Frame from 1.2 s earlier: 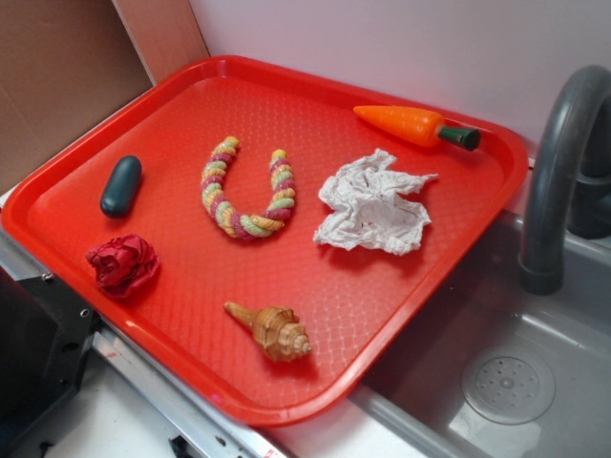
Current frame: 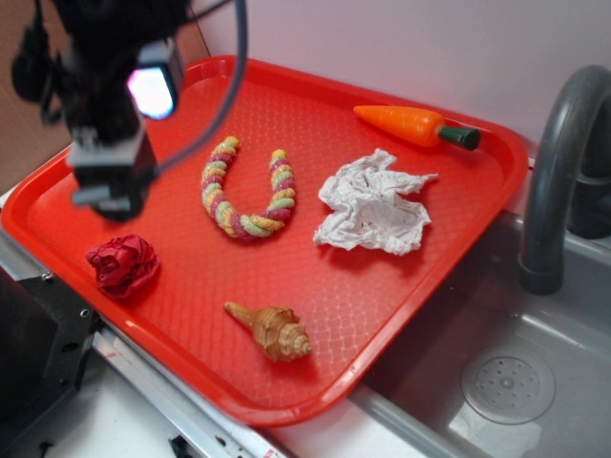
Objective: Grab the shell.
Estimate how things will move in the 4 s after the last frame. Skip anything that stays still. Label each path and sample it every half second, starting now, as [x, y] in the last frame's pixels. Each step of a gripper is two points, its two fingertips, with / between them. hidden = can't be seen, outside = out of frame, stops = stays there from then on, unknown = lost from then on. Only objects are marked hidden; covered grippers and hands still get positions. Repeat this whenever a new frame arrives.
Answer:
brown spiral seashell: [275, 332] [275, 332] [275, 332] [275, 332] [275, 332] [268, 316] [214, 214] [150, 91] [111, 17]
robot's right gripper: [165, 130]/[132, 208] [234, 228]/[164, 307] [285, 282]/[223, 353] [316, 295]/[254, 363] [322, 333]/[257, 396] [313, 321]/[274, 376] [270, 239]/[248, 295] [227, 104]/[239, 149] outside

